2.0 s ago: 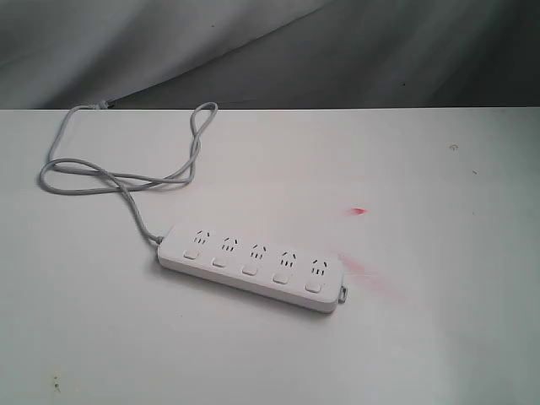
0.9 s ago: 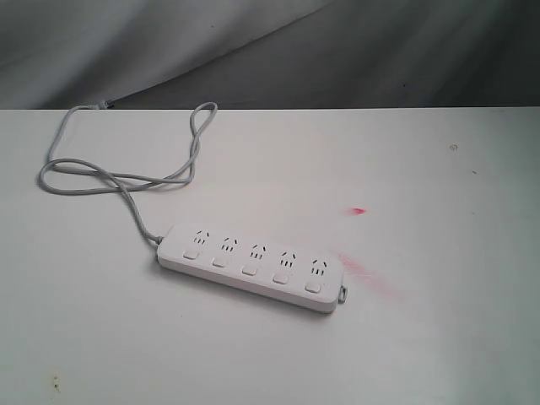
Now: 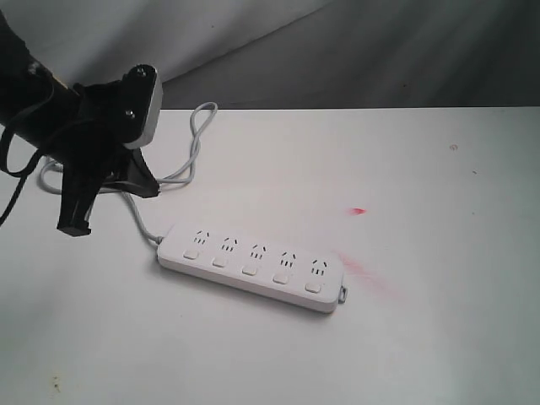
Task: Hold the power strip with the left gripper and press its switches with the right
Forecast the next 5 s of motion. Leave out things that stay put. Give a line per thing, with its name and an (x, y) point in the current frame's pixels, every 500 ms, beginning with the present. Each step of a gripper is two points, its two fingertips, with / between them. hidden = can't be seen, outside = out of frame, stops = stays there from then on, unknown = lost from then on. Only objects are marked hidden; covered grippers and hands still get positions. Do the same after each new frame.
left gripper: (156, 194)/(159, 187) (158, 239)/(167, 206) (161, 246)/(177, 190) (164, 248)/(175, 195) (170, 260)/(179, 206) (176, 272)/(184, 218) (178, 277)/(185, 224) (175, 282)/(184, 229) (176, 282)/(184, 231) (178, 282)/(185, 234) (180, 282)/(186, 235)

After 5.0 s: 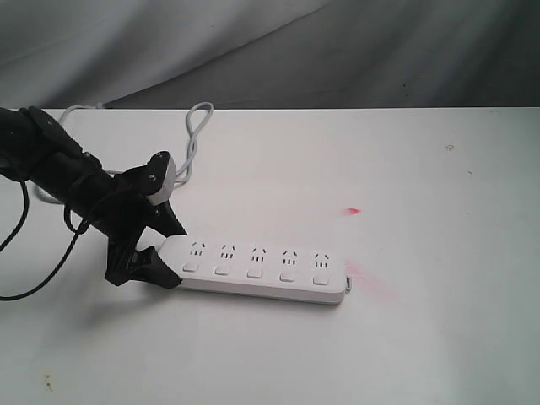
right gripper: outside outside outside outside outside outside outside (427, 142)/(424, 133) (329, 180)/(328, 173) (232, 218)/(231, 213) (181, 243)/(181, 240)

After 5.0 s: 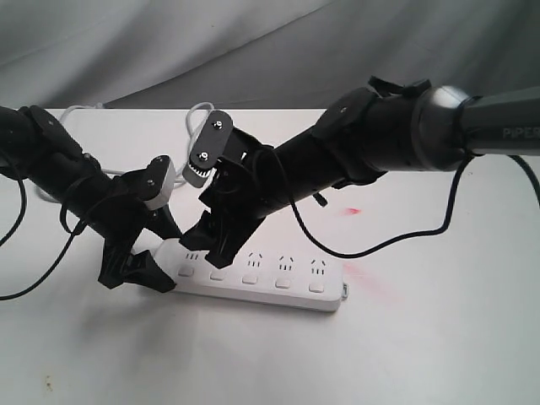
right gripper: (181, 243)/(181, 240) (175, 252)/(175, 249) (170, 261)/(170, 258) (171, 264)/(171, 261) (173, 265)/(173, 262) (175, 267)/(175, 263) (177, 268)/(178, 264) (179, 269)/(180, 265) (181, 270)/(182, 267) (197, 264)/(198, 261) (206, 263)/(207, 259)

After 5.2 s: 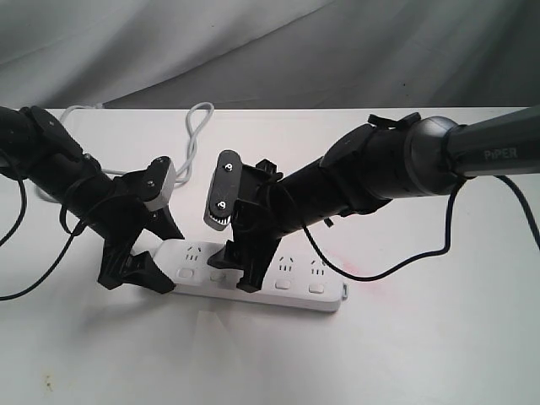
right gripper: (208, 263)/(208, 260) (209, 265)/(210, 262) (208, 266)/(209, 262) (208, 270)/(209, 266) (208, 274)/(209, 270) (212, 268)/(213, 264) (221, 259)/(222, 255) (231, 266)/(231, 262) (239, 273)/(239, 270) (241, 280)/(242, 277) (240, 279)/(241, 275)

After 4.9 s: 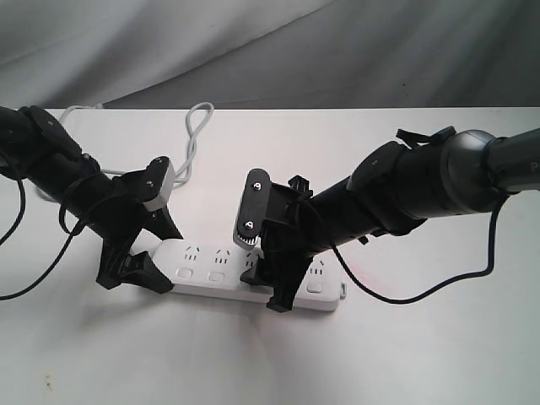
right gripper: (240, 279)/(241, 276) (240, 276)/(241, 272) (244, 264)/(246, 261) (259, 260)/(260, 256) (267, 268)/(267, 264) (267, 277)/(267, 273) (266, 280)/(267, 276) (274, 279)/(275, 275) (284, 278)/(285, 274) (299, 269)/(300, 265) (300, 282)/(301, 278)

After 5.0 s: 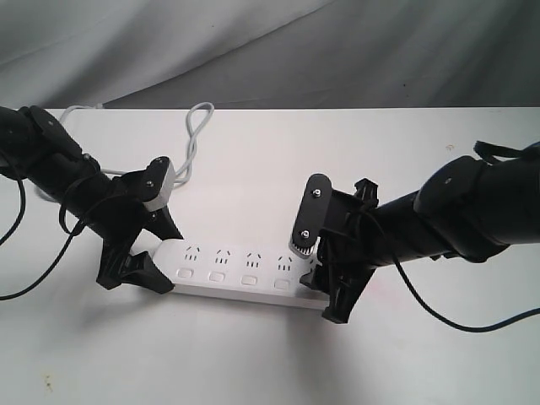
right gripper: (300, 282)/(301, 278) (304, 278)/(305, 274) (302, 280)/(303, 276) (297, 283)/(299, 279) (299, 283)/(300, 279) (305, 278)/(306, 273) (318, 249)/(319, 245) (333, 171)/(333, 166) (368, 157)/(368, 148) (386, 155)/(386, 146) outside

